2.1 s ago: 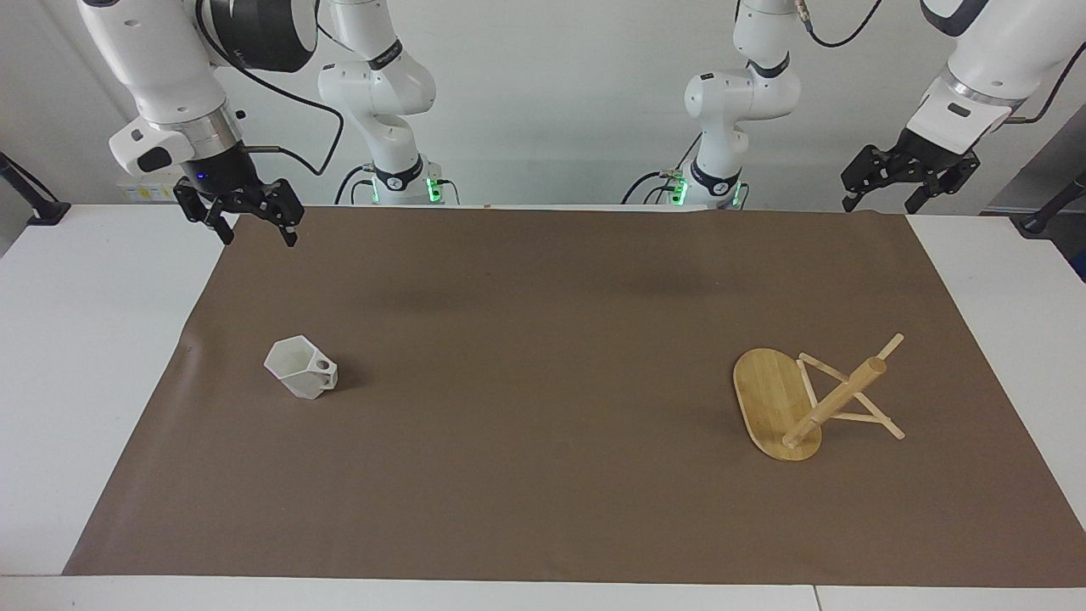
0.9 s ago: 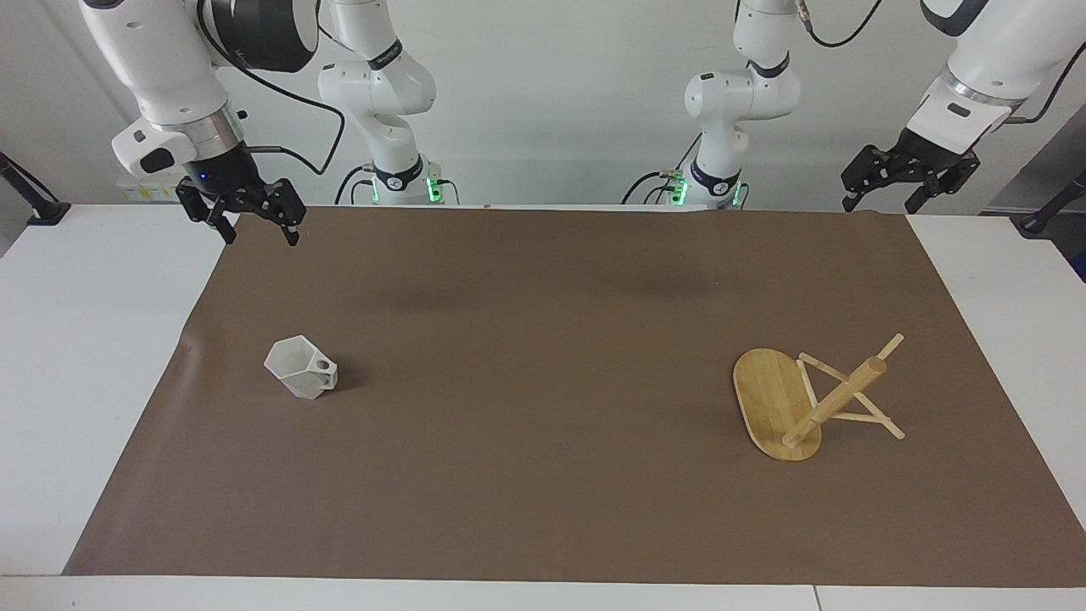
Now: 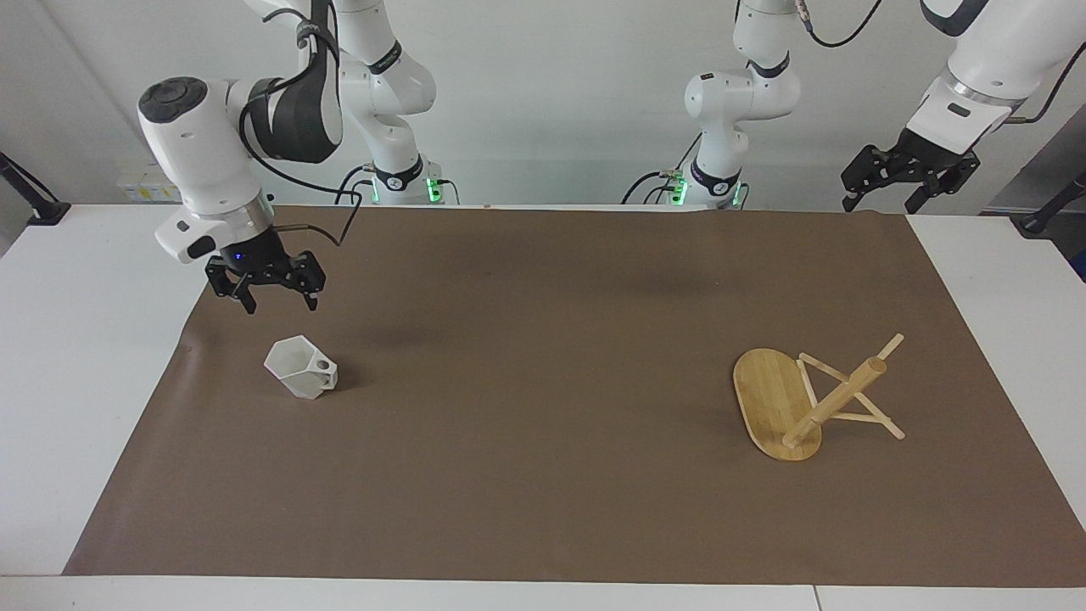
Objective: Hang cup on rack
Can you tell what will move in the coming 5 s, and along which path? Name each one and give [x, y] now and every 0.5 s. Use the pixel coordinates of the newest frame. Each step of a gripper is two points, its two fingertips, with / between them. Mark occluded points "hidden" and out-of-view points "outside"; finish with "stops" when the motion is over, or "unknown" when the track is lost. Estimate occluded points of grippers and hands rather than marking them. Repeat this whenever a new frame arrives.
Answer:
white hexagonal cup: [300, 367] [300, 367] [300, 367] [300, 367] [300, 367] [301, 367] [305, 366] [316, 363] [362, 344] [487, 300] [597, 257]
left gripper: [251, 311]/[314, 307] [228, 350]/[289, 342] [229, 359]/[290, 352] [239, 365]/[296, 358] [253, 368]/[295, 363] [266, 368]/[280, 367] [274, 367]/[280, 366] [284, 363]/[291, 361] [327, 346]/[334, 343] [451, 312]/[457, 306] [558, 272]/[561, 265]
right gripper: [848, 209]/[910, 210] [848, 209]/[910, 210] [848, 209]/[910, 210] [848, 209]/[910, 210] [848, 209]/[910, 210] [848, 209]/[910, 210] [848, 209]/[910, 210] [848, 209]/[909, 210] [843, 209]/[905, 210] [811, 207]/[874, 223] [764, 208]/[821, 240]

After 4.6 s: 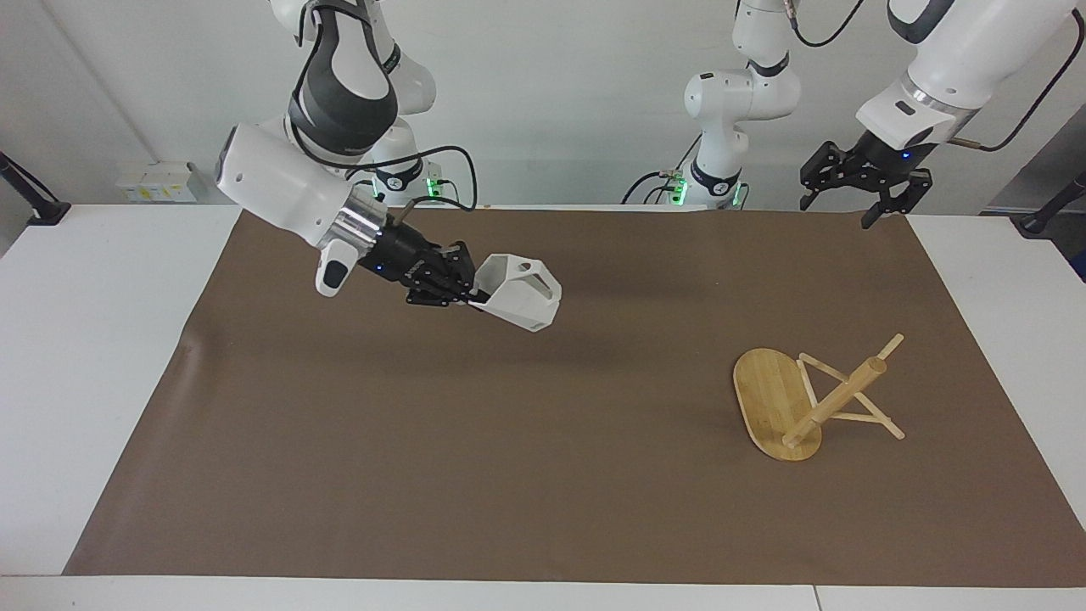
white hexagonal cup: [516, 290] [616, 249] [676, 230] [676, 228] [674, 229] [664, 238] [660, 239] stops
left gripper: [480, 304]/[485, 297] [575, 265]/[579, 258] [637, 249]/[642, 241] [641, 248]/[646, 239] [641, 249]/[646, 241] [632, 256]/[635, 248] stops
right gripper: [803, 207]/[865, 226] [755, 209]/[811, 244] [753, 207]/[795, 251] [746, 225]/[779, 274] [735, 233]/[760, 282] [713, 234]/[736, 282] [693, 229]/[710, 282] [677, 222]/[689, 282] [671, 221]/[680, 281] stops

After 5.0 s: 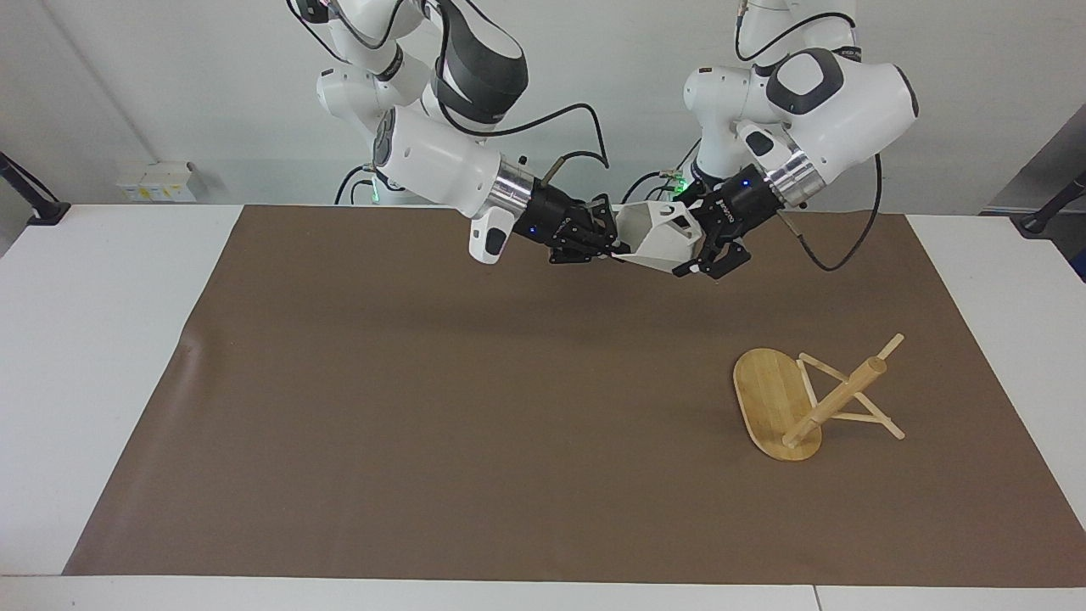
white hexagonal cup: [655, 236] [663, 236] [673, 237] [692, 255] [718, 293] [722, 316] [729, 340] [741, 349] [759, 362] [769, 373] [781, 378]
left gripper: [624, 258]/[628, 249] [615, 261]/[633, 242] [604, 264]/[637, 234] [563, 277]/[610, 240] [462, 306]/[519, 277] [347, 315]/[406, 301] [262, 302]/[327, 301] [248, 280]/[315, 280] [236, 246]/[305, 249] stops
right gripper: [670, 221]/[675, 273] [680, 222]/[684, 272] [691, 224]/[694, 273] [706, 238]/[717, 286] [717, 267]/[747, 310] [717, 289]/[753, 326] [720, 312]/[762, 343] [729, 318]/[774, 348] [742, 332]/[792, 353] [745, 346]/[801, 360] [753, 354]/[811, 363]

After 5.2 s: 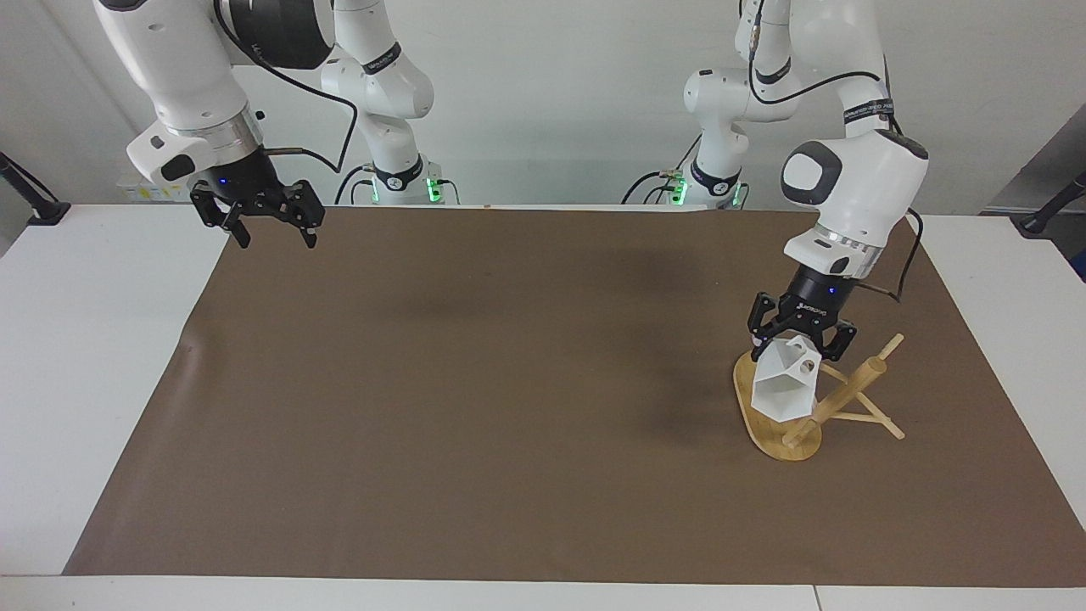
white hexagonal cup: [786, 378] [792, 382] [799, 383] [805, 384] [808, 389] stops
right gripper: [755, 356]/[814, 363] [755, 361]/[819, 362] [758, 363]/[824, 360] [761, 365]/[827, 357] [764, 370]/[830, 362] [767, 371]/[833, 362] [768, 371]/[833, 362] [778, 362]/[835, 363] [782, 357]/[836, 363] [810, 280]/[873, 285] [824, 255]/[893, 259]

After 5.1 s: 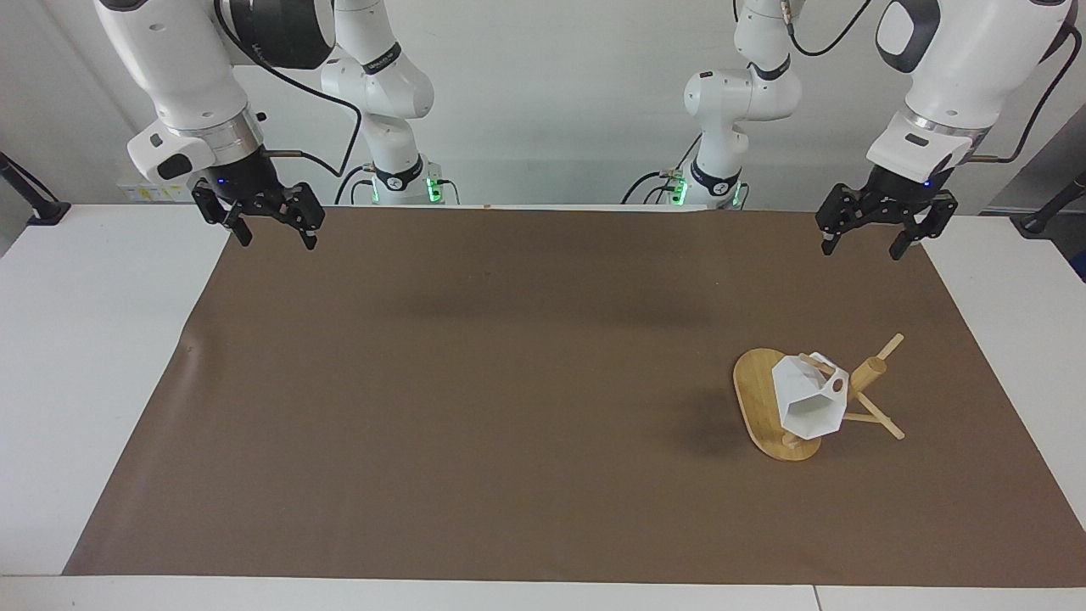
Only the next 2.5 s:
right gripper: [826, 253]/[896, 256] [823, 242]/[891, 249] [824, 239]/[892, 244] [828, 232]/[895, 237] stops

